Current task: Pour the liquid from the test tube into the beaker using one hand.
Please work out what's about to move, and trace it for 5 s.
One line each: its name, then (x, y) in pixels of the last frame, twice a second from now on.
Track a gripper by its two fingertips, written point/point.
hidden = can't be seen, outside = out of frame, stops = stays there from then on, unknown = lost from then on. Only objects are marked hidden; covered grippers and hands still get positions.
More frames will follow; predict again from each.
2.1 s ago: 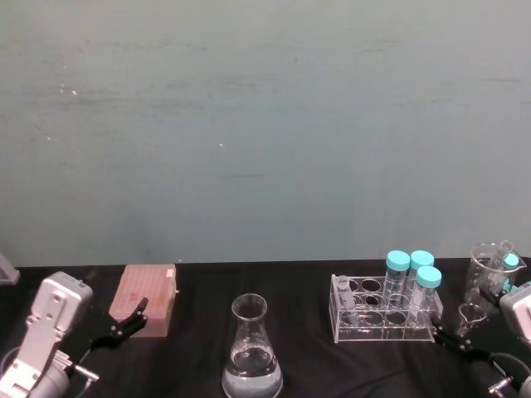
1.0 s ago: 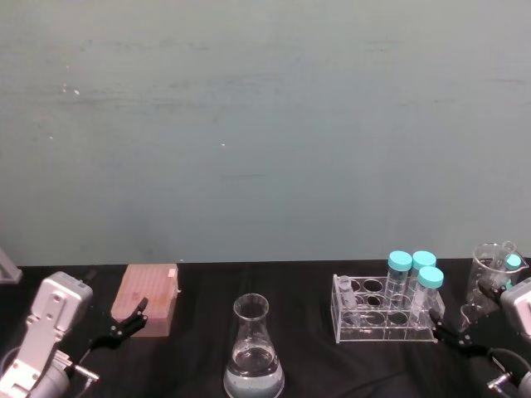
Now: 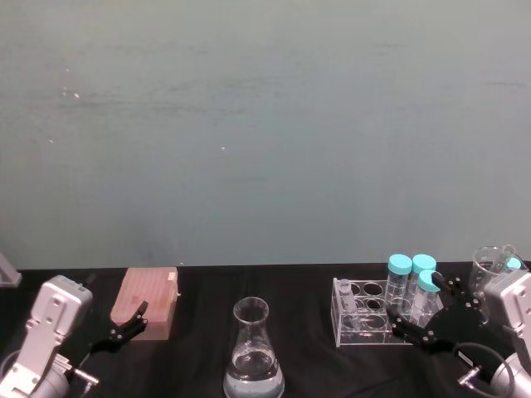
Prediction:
right gripper: (389, 309)/(436, 276) (369, 315)/(411, 280) (353, 318)/(393, 281) (337, 319)/(377, 280) (326, 316)/(365, 278) (320, 311)/(358, 276) (317, 305)/(355, 271) (316, 298)/(355, 267) (317, 296)/(355, 265) (320, 294)/(359, 265) (323, 296)/(363, 267)

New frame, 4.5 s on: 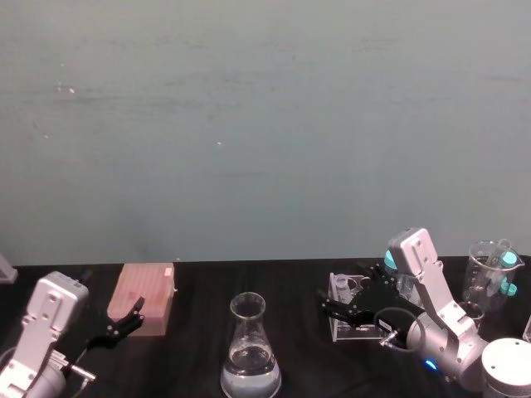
clear uncapped test tube: (347, 302) (347, 302) (347, 302) (347, 302) (347, 302) (347, 302) (347, 302) (349, 298) (352, 295) (355, 293) (356, 291)
right gripper: (320, 294)/(359, 265) (323, 296)/(363, 267) (326, 298)/(367, 270) (327, 300)/(366, 273) (329, 297)/(369, 271) (332, 294)/(371, 269) (333, 294)/(372, 269) (337, 291)/(367, 272) (341, 288)/(365, 275) (346, 284)/(364, 277) (347, 282)/(365, 276)

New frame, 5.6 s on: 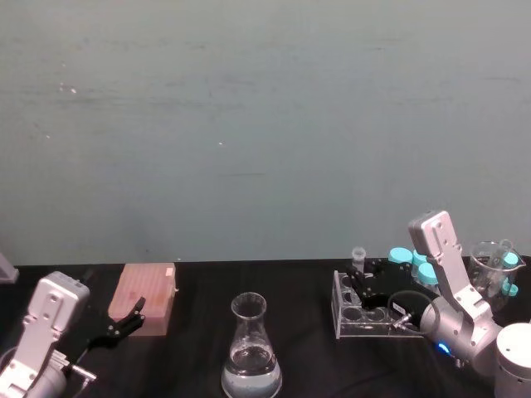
clear uncapped test tube: (357, 275) (360, 263) (350, 260) (339, 256) (329, 253) (319, 253) (314, 245) (319, 242) (319, 246) (313, 252) (300, 258)
right gripper: (349, 269)/(367, 264) (353, 255)/(371, 250) (342, 253)/(360, 247) (331, 250)/(349, 244) (320, 248)/(339, 241) (309, 250)/(327, 242) (303, 243)/(320, 235) (305, 240)/(323, 231) (305, 245)/(320, 234) (296, 251)/(309, 238) (284, 258)/(295, 244)

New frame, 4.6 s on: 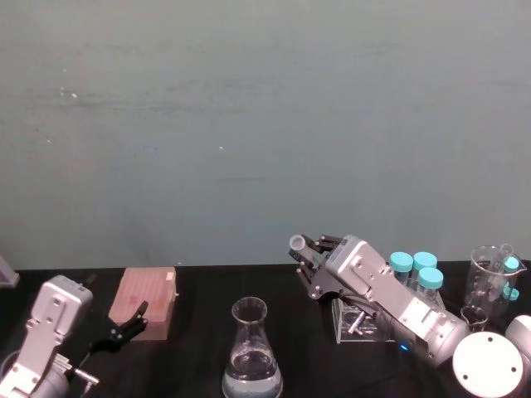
clear uncapped test tube: (310, 254) (298, 260) (298, 260) (298, 260) (299, 257) (294, 262) (293, 263) (293, 263) (291, 263) (280, 266) (275, 268)
right gripper: (293, 253)/(306, 240) (281, 260)/(292, 245) (282, 262)/(291, 246) (282, 264)/(290, 246) (284, 264)/(290, 245) (280, 270)/(286, 250) (279, 271)/(285, 251) (279, 271)/(285, 251) (277, 272)/(282, 252) (268, 276)/(271, 256) (263, 277)/(265, 258)

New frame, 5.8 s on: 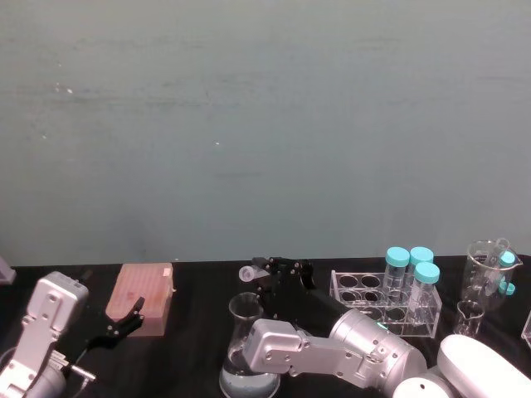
clear uncapped test tube: (265, 269) (269, 269) (273, 268) (276, 267) (273, 269) (270, 270) (274, 271) stops
right gripper: (255, 279)/(256, 260) (259, 279)/(259, 260) (263, 278)/(263, 260) (266, 278)/(266, 260) (264, 280)/(263, 262) (263, 282)/(260, 264) (268, 283)/(264, 265) stops

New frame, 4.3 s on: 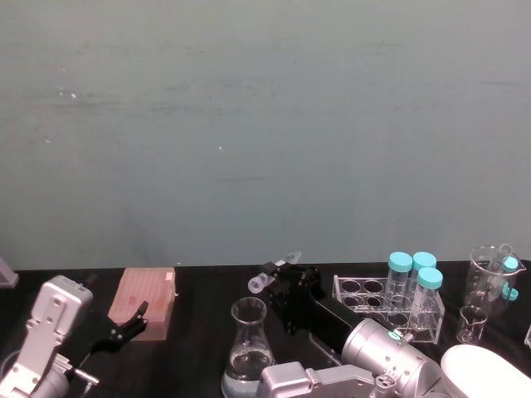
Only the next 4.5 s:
clear uncapped test tube: (275, 270) (275, 269) (275, 268) (276, 268) (278, 265) (279, 258) (278, 258) (275, 258) (274, 255) (274, 253)
right gripper: (270, 284)/(263, 267) (270, 283)/(263, 266) (270, 281)/(263, 265) (272, 281)/(264, 265) (273, 278)/(265, 262) (274, 271)/(265, 255) (273, 272)/(264, 256) (271, 272)/(261, 257) (270, 270)/(260, 255) (270, 267)/(260, 254)

